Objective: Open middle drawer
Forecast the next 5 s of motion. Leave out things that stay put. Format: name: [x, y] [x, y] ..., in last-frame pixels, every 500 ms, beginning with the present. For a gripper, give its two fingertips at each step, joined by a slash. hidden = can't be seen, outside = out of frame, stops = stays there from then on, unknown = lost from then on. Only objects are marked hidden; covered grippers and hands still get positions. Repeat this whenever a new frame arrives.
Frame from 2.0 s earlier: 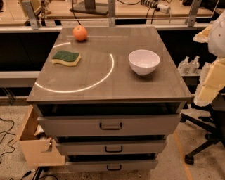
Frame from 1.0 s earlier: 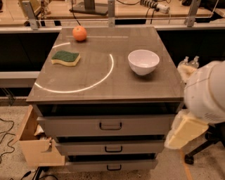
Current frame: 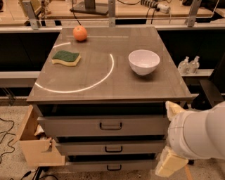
robot gripper: [167, 103]/[160, 174] [167, 127]/[163, 178] [163, 143]/[162, 179] [152, 156]/[154, 179] [143, 157]/[147, 179] [137, 152]/[142, 179] [129, 148]/[134, 179] [123, 149]/[129, 179] [117, 149]/[123, 179] [111, 149]/[119, 179] [108, 149]/[116, 178]

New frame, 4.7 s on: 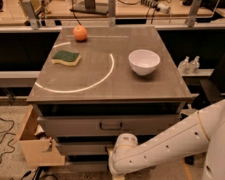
gray drawer with black handle: [111, 146] [111, 146] [111, 146] [111, 146] [111, 146] [111, 147] [111, 152] [111, 153] [111, 154] [111, 156] [111, 159]
robot gripper: [109, 149]/[117, 179] [108, 149]/[115, 178] [109, 148]/[116, 178] [111, 148]/[118, 178] [113, 148]/[119, 179] [115, 152]/[118, 165] [115, 161]/[117, 165] [116, 161]/[117, 166] [116, 165]/[117, 169] [117, 170]/[118, 174] [119, 177]/[120, 179]

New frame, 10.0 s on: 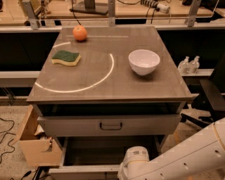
robot gripper: [120, 175]/[121, 179] [120, 174]/[122, 179] [122, 173]/[123, 177] [125, 170]/[126, 174] [129, 164]/[130, 168] [139, 150]/[140, 155] [146, 145]/[147, 149] [149, 149]/[150, 153] [149, 155]/[150, 160] [141, 160]/[143, 165] [134, 162]/[136, 167]

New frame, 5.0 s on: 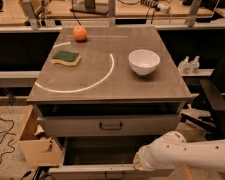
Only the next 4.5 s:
gray drawer with black handle: [111, 158] [111, 158] [111, 159] [111, 160] [111, 165] [111, 166] [111, 171] [111, 172] stops
robot gripper: [134, 162]/[136, 167] [131, 159]/[133, 164] [130, 159]/[132, 163] [131, 164]/[133, 168] [131, 171]/[133, 175] [131, 173]/[133, 178] [133, 179]/[135, 179] [131, 179]/[133, 179] stops

